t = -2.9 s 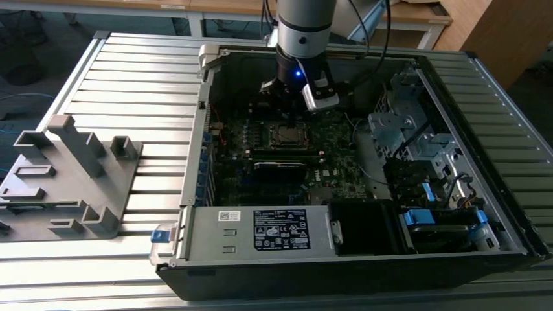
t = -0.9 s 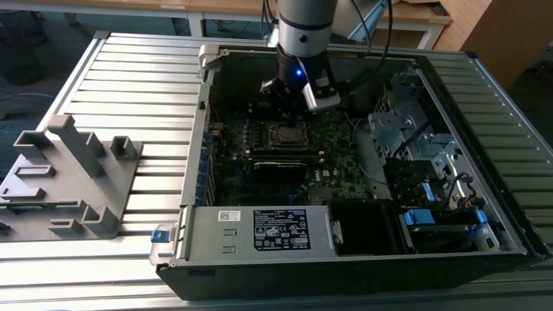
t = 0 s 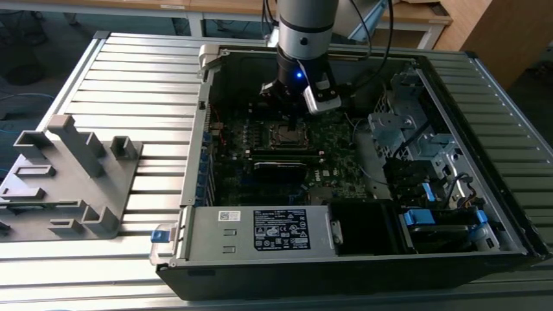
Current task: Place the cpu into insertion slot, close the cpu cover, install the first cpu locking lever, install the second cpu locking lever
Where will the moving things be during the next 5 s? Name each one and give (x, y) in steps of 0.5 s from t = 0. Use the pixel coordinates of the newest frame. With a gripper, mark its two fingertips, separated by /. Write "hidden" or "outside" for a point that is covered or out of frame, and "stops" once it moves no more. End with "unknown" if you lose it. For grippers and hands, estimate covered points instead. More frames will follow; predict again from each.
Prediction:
gripper: (294, 129)/(293, 129) (294, 129)/(293, 129) (294, 129)/(293, 129) (294, 131)/(294, 131) (294, 133)/(294, 133) (294, 134)/(294, 134) (294, 135)/(294, 135) (293, 135)/(293, 135) (290, 136)/(290, 136) stops

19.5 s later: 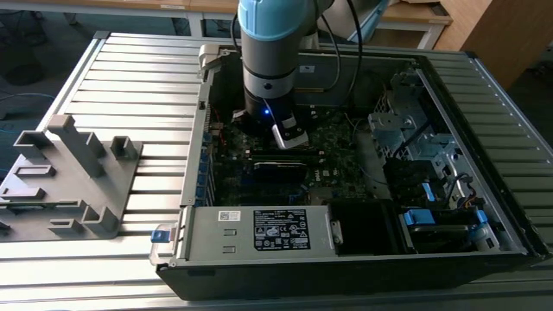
gripper: (270, 146)/(270, 146) (269, 147)/(269, 147) (269, 147)/(268, 147) (269, 145)/(269, 145) (269, 140)/(269, 140) (269, 139)/(269, 139) (273, 139)/(273, 139) (281, 139)/(280, 139) (288, 138)/(287, 138) (289, 135)/(289, 135) (291, 134)/(290, 134)

